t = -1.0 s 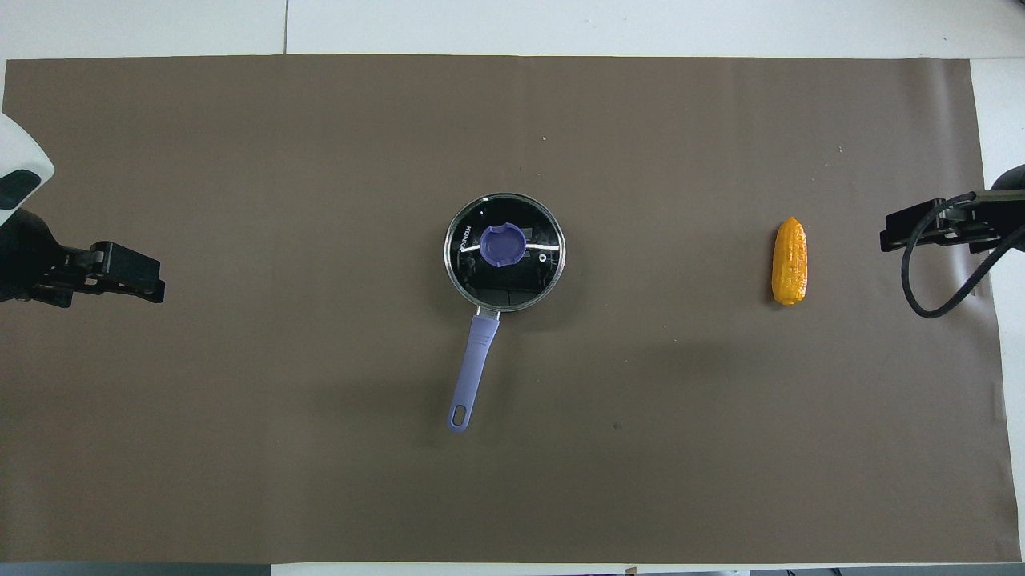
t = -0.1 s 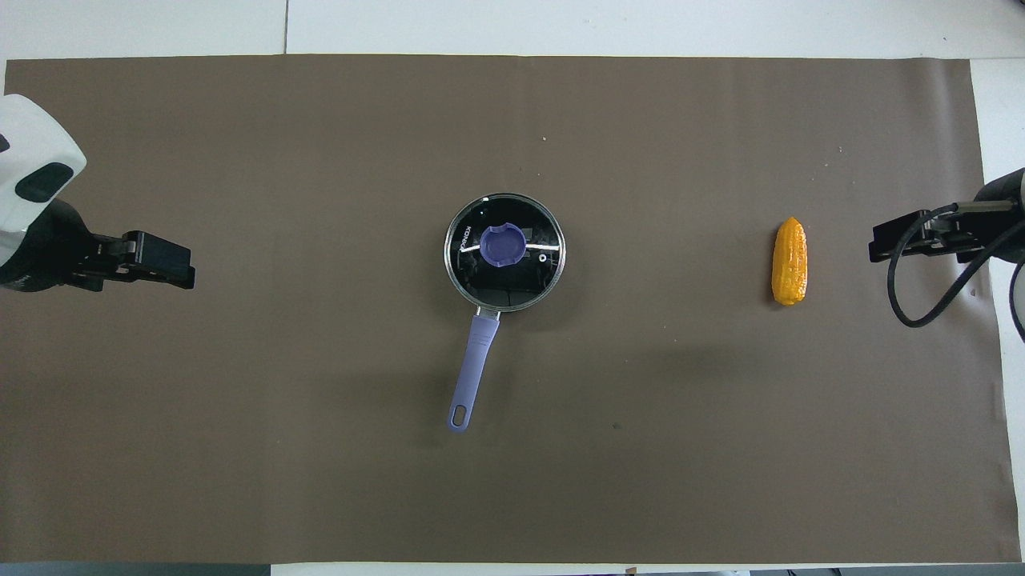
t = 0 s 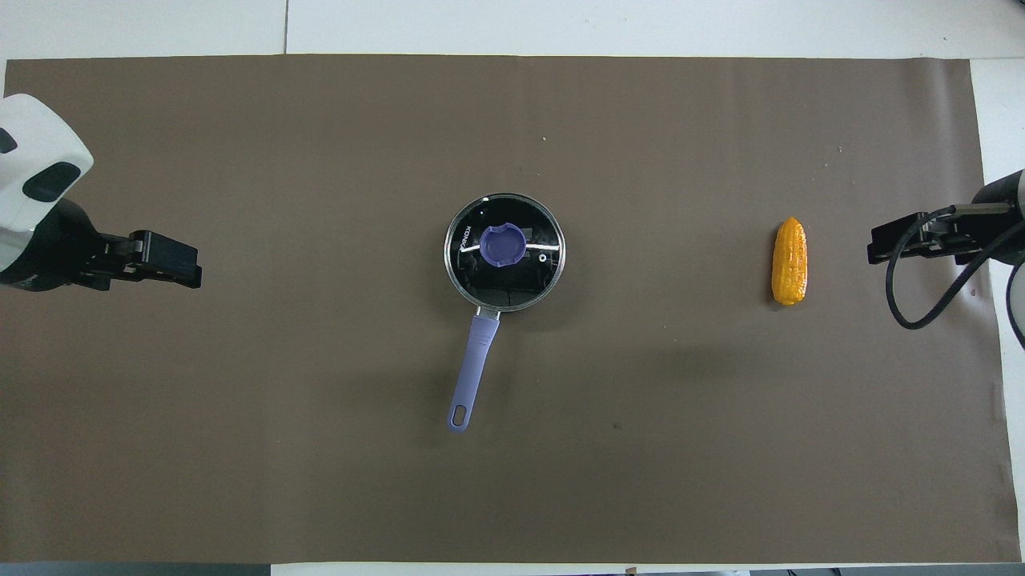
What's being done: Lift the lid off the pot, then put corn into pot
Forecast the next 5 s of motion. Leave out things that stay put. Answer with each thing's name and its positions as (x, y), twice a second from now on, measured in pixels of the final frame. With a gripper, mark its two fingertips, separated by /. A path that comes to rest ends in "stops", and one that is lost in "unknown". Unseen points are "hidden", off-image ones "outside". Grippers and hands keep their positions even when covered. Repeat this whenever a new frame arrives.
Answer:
glass lid with purple knob: (505, 251) (505, 251) (505, 251) (505, 251) (505, 251) (505, 251) (504, 251) (503, 251) (503, 251) (499, 250) (359, 216)
yellow corn cob: (790, 262) (790, 262) (790, 262) (790, 262) (789, 261) (783, 251) (771, 243) (769, 245) (769, 245) (765, 242) (727, 223)
robot's left gripper: (193, 276)/(107, 279) (366, 255)/(288, 262) (491, 250)/(421, 256) (531, 249)/(465, 254) (533, 242)/(468, 253) (532, 234)/(470, 247) (532, 234)/(471, 246) (526, 232)/(473, 243) (522, 233)/(479, 242) (522, 234)/(478, 244) (389, 192)/(338, 205)
robot's right gripper: (955, 254)/(873, 254) (863, 251)/(794, 250) (826, 267)/(775, 265) (811, 270)/(766, 271) (800, 271)/(776, 272) (798, 259)/(773, 260) (782, 252)/(756, 253) (782, 253)/(756, 254) (782, 253)/(756, 254) (778, 250)/(751, 251) (752, 235)/(724, 235)

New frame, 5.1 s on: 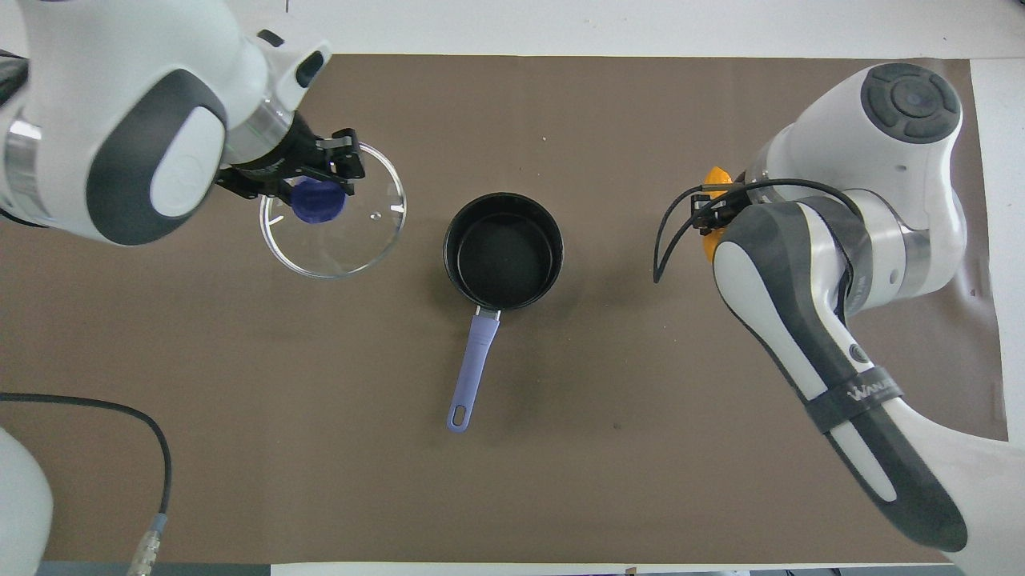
glass lid with purple knob: (333, 210) (192, 225) (185, 263) (190, 282) stops
yellow corn cob: (721, 219) (538, 243) (502, 258) stops
robot's left gripper: (351, 186)/(299, 197) (190, 204)/(144, 210) (189, 246)/(148, 252) (192, 266)/(153, 272) (199, 269)/(160, 275) (204, 261)/(148, 265) (205, 226)/(133, 226) (142, 295)/(51, 296) (149, 292)/(62, 294) stops
robot's right gripper: (734, 228)/(705, 228) (555, 242)/(527, 241) (519, 244)/(493, 242) (541, 248)/(482, 245) (689, 189)/(616, 191) (989, 195)/(896, 204) (1015, 260)/(929, 271) outside/(940, 257) outside/(947, 255) outside/(960, 254) outside/(959, 251)

